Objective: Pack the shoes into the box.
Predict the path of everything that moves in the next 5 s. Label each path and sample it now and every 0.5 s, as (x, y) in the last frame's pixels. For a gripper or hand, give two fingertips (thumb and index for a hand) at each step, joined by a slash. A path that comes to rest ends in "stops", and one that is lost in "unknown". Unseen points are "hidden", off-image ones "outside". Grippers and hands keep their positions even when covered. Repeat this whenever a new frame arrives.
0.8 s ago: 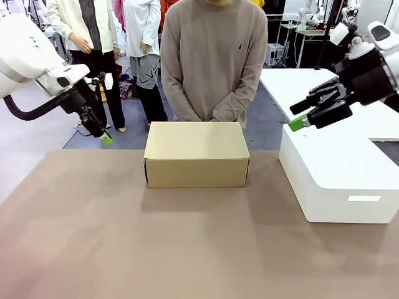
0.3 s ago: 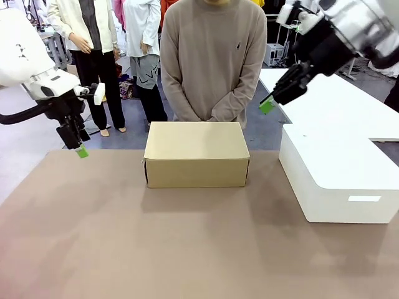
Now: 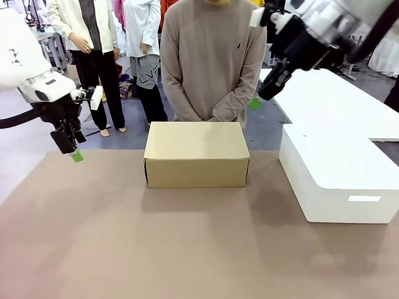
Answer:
robot's right gripper: (251, 108)/(251, 108) (235, 113)/(235, 113) (234, 112)/(234, 112) (233, 113)/(233, 113) (214, 116)/(214, 116) (200, 126)/(199, 126) (201, 135)/(201, 135) (202, 141)/(202, 141) (202, 131)/(202, 131) (209, 116)/(209, 116) (231, 123)/(230, 123)

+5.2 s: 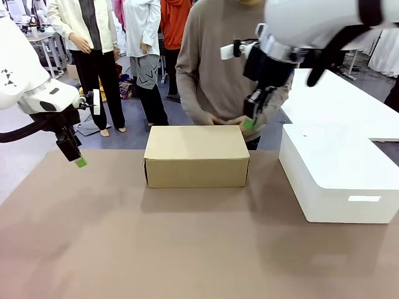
brown cardboard shoe box: (196, 157) (196, 157) (203, 140) (209, 124) (271, 71) (307, 76) (312, 91) (313, 97) stops
hand on the left: (224, 123)/(219, 132) (135, 130)/(128, 137) (145, 122)/(142, 134) (155, 115)/(156, 130) (242, 66)/(243, 82) (302, 67)/(305, 74) outside (302, 76)/(307, 81) (286, 95)/(289, 101) (266, 120)/(265, 127) (246, 144)/(242, 152)
hand on the right: (227, 122)/(230, 133) (258, 140)/(261, 154) (259, 127)/(262, 143) (259, 115)/(262, 132) outside outside outside outside outside outside outside
robot's right gripper: (248, 125)/(245, 127) (281, 141)/(270, 151) (288, 165)/(273, 181) (285, 172)/(270, 188) stops

